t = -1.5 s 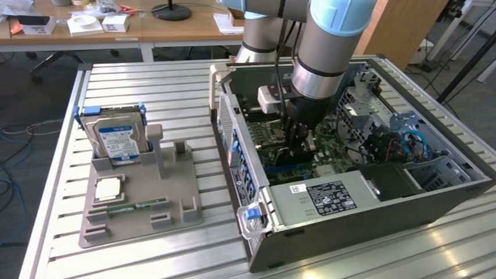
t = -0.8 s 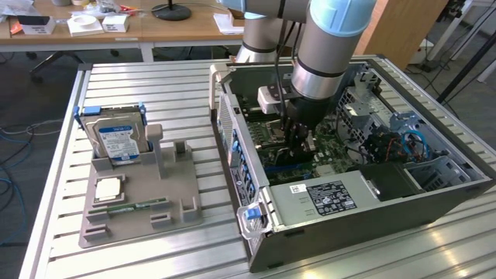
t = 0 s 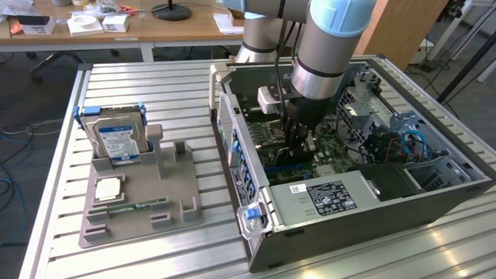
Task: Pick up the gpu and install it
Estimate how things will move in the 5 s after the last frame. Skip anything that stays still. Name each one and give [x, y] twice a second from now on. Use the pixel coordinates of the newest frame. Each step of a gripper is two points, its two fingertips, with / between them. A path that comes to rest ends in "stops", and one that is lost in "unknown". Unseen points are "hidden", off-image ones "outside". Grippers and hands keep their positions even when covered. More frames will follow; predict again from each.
gripper: [287, 153]/[289, 159] [287, 153]/[289, 159] [286, 154]/[289, 160] [286, 154]/[289, 160] [286, 154]/[289, 160] [286, 154]/[289, 160] [286, 152]/[290, 161] [286, 152]/[290, 161] [287, 149]/[291, 158] [288, 145]/[293, 154] [290, 141]/[295, 150]

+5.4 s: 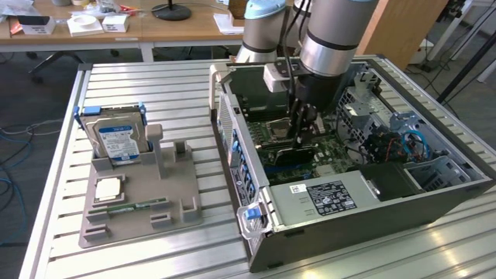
gripper: [292, 138]/[296, 147] [294, 134]/[298, 143] [295, 130]/[300, 139] [296, 127]/[301, 136] [297, 126]/[301, 135] [297, 126]/[301, 135] [297, 126]/[301, 135] [298, 128]/[300, 133] [299, 131]/[299, 131] stops

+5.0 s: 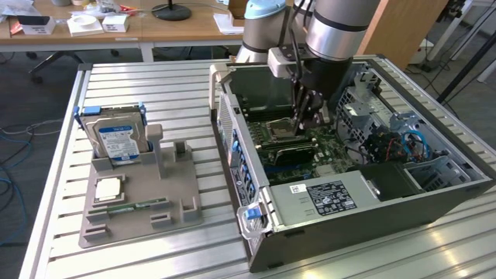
gripper: [298, 133]/[298, 134] [297, 137]/[297, 137] [296, 138]/[296, 138] [296, 139]/[296, 139] [294, 139]/[294, 139] [293, 140]/[293, 140] [292, 142]/[292, 142] stops

